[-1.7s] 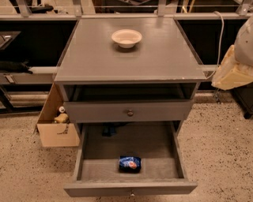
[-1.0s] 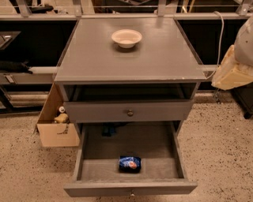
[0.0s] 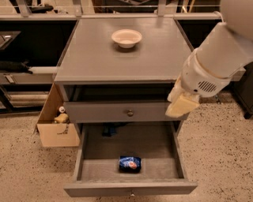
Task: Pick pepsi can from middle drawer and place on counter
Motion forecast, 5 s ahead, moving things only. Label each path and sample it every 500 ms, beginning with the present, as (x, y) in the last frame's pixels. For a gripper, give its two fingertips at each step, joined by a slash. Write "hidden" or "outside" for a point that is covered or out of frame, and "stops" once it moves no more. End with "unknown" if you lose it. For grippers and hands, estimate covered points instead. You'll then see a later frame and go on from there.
robot gripper: (168, 114)/(169, 99) (164, 133)/(163, 102) (160, 152)/(157, 105) (158, 164)/(153, 107) (157, 163)/(152, 108) (155, 167)/(148, 119) (148, 171)/(142, 127) (141, 175)/(136, 133) (140, 178)/(136, 136) (137, 176)/(132, 136) (134, 174)/(128, 137)

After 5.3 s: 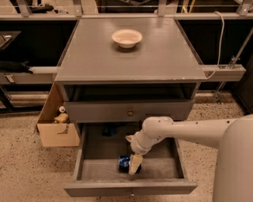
blue Pepsi can: (130, 163) (130, 163) (130, 163) (130, 163) (129, 161) (130, 152) (132, 142) (131, 141) (130, 135) (129, 128) (129, 123)
robot gripper: (131, 173)/(126, 137) (128, 173)/(123, 140) (127, 174)/(122, 142) (125, 172)/(121, 150) (124, 166)/(122, 151) (125, 159)/(123, 143) (128, 150)/(125, 134) (127, 150)/(123, 133) (126, 143)/(122, 125) (124, 138)/(119, 119) (124, 134)/(118, 113)

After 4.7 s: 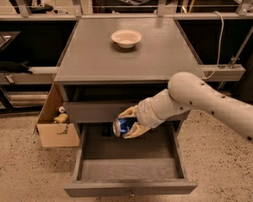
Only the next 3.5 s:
blue Pepsi can: (129, 126) (129, 121) (132, 103) (140, 77) (144, 66) (146, 61) (146, 61) (146, 64)
robot gripper: (123, 137)/(118, 117) (124, 132)/(119, 111) (127, 114)/(121, 93) (134, 88)/(129, 66) (137, 75)/(135, 54) (138, 69)/(138, 49) (138, 70)/(138, 48) (139, 75)/(140, 42)

